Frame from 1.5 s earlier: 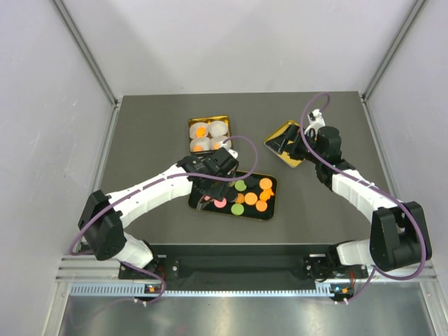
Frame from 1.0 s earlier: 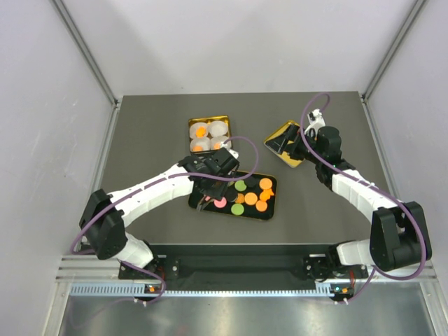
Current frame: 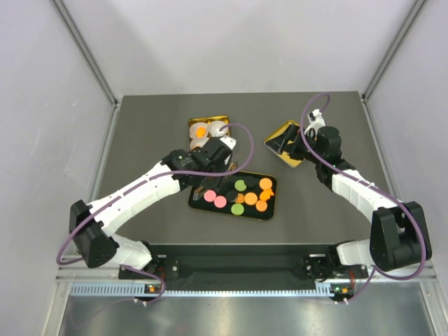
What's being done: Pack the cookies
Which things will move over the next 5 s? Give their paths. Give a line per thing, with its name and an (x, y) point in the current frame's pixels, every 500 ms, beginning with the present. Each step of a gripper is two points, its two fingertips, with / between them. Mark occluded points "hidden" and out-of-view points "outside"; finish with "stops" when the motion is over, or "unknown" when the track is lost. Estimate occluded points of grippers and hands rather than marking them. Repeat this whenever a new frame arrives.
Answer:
orange round cookie: (233, 167) (228, 152) (223, 137) (220, 128) stops
metal tongs: (215, 180) (214, 164) (213, 148) (210, 137) (206, 134) (181, 143) (154, 157) (153, 160) stops
robot's left gripper: (208, 179)/(217, 183) (201, 139)/(210, 141) (202, 137)/(210, 139) (204, 138)/(213, 140) (204, 137)/(215, 139) (149, 124)/(160, 120) (147, 160)/(160, 153) (145, 169)/(163, 158) (141, 153)/(160, 140) (196, 162)/(217, 159) (213, 167)/(233, 166)
robot's right gripper: (267, 142)/(281, 146) (267, 142)/(281, 146) (267, 141)/(282, 145) (267, 142)/(282, 146) (267, 142)/(282, 146) (267, 142)/(282, 146) (269, 140)/(284, 144) (270, 142)/(286, 145) (272, 142)/(290, 147) (299, 146)/(318, 155) (307, 152)/(312, 155)

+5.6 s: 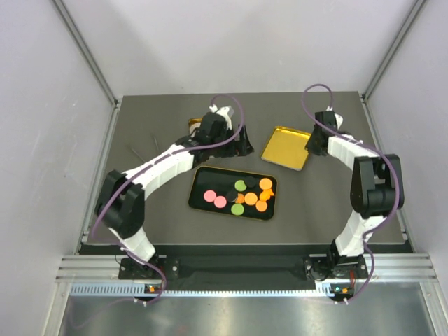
square tin lid with printed top and gold inside: (287, 148) (281, 137) (264, 139) (250, 137) (241, 132) (240, 136) (241, 136) (232, 134) (219, 131) (207, 128) (205, 126)
robot's left gripper: (233, 152)/(253, 150) (243, 137)/(260, 136) (252, 129)/(259, 128) (238, 123)/(241, 122) (230, 124)/(233, 123) (228, 131)/(230, 130) (228, 131)/(232, 128) (197, 112)/(213, 103) (169, 102)/(186, 90) (173, 110)/(190, 100) (174, 130)/(191, 121)
robot's right gripper: (311, 150)/(311, 150) (305, 139)/(305, 139) (287, 141)/(287, 141) (253, 147)/(274, 141) (229, 166)/(245, 148) (236, 157)/(253, 141) (242, 153)/(243, 152) (237, 148)/(238, 147) (225, 119)/(226, 118) (209, 134)/(209, 134) (210, 124)/(210, 125)

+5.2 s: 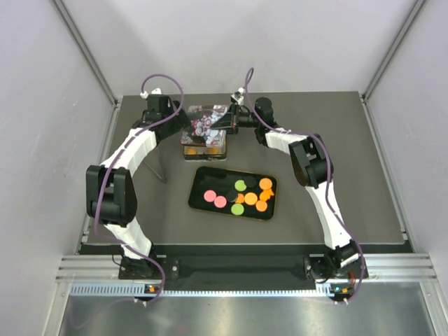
square gold tin with paper cups: (205, 141) (205, 141) (206, 141) (207, 140) (209, 140) (210, 140) (213, 140) stops
square tin lid with printed top and gold inside: (204, 125) (204, 129) (204, 135) (206, 135) (208, 136) (211, 136) (213, 136) stops
robot's left gripper: (172, 131)/(189, 122) (173, 139)/(190, 129) (174, 143)/(191, 134) (176, 146)/(192, 138) (177, 145)/(193, 136) (180, 143)/(196, 134) (182, 139)/(198, 132) (187, 137)/(204, 132) (193, 136)/(210, 130) (195, 132)/(211, 127) (184, 131)/(202, 125)
robot's right gripper: (210, 127)/(210, 128) (209, 132)/(209, 132) (208, 137)/(208, 138) (209, 137)/(210, 139) (219, 135)/(219, 139) (230, 135)/(231, 140) (234, 137)/(237, 143) (235, 134)/(242, 141) (235, 134)/(243, 140) stops

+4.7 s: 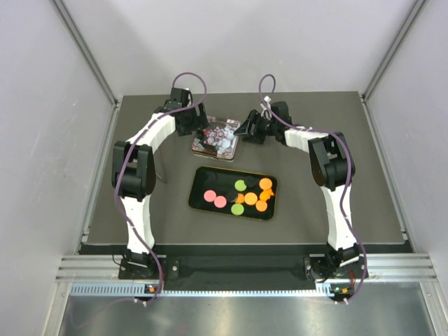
square gold tin with paper cups: (216, 140) (216, 140) (217, 140) (218, 140) (218, 141) (220, 142) (222, 142) (226, 143) (230, 143) (234, 144) (237, 144)
square tin lid with printed top and gold inside: (216, 137) (216, 137) (217, 138) (218, 138) (218, 139) (220, 139) (222, 139) (226, 140) (230, 140) (234, 141) (237, 141)
robot's left gripper: (191, 133)/(209, 127) (179, 134)/(198, 126) (199, 160)/(217, 153) (206, 162)/(223, 155) (207, 157)/(223, 150) (201, 153)/(218, 147) (203, 153)/(218, 146) (216, 156)/(231, 150) (201, 146)/(220, 140) (208, 117)/(226, 115) (213, 126)/(228, 123)
robot's right gripper: (234, 134)/(242, 139) (237, 129)/(248, 134) (231, 115)/(243, 117) (226, 121)/(237, 124) (228, 128)/(239, 130) (233, 141)/(243, 143) (233, 139)/(244, 142) (234, 124)/(248, 127) (252, 116)/(269, 122) (250, 142)/(266, 149) (243, 140)/(257, 148)

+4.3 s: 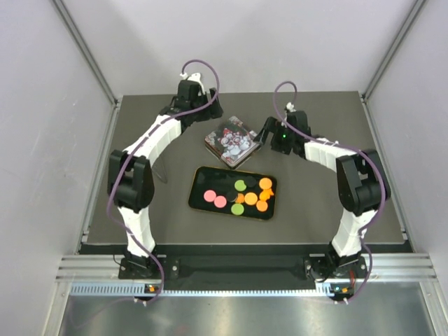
square gold tin with paper cups: (233, 144) (236, 144) (239, 144) (240, 144) (238, 145) (236, 146) (240, 146) stops
square tin lid with printed top and gold inside: (233, 141) (236, 141) (239, 141) (240, 141) (238, 142) (236, 143) (240, 144) stops
robot's left gripper: (203, 116)/(222, 113) (214, 126)/(230, 123) (209, 132)/(221, 127) (217, 149)/(231, 144) (207, 146)/(222, 138) (215, 150)/(227, 140) (219, 150)/(231, 139) (209, 140)/(219, 128) (213, 141)/(221, 132) (214, 136)/(219, 131) (215, 135)/(219, 131)
robot's right gripper: (254, 140)/(271, 147) (244, 143)/(259, 151) (244, 134)/(254, 140) (243, 118)/(258, 125) (245, 121)/(260, 125) (242, 126)/(256, 130) (240, 122)/(255, 124) (240, 124)/(255, 126) (240, 124)/(254, 126) (239, 128)/(254, 129) (239, 128)/(254, 129)

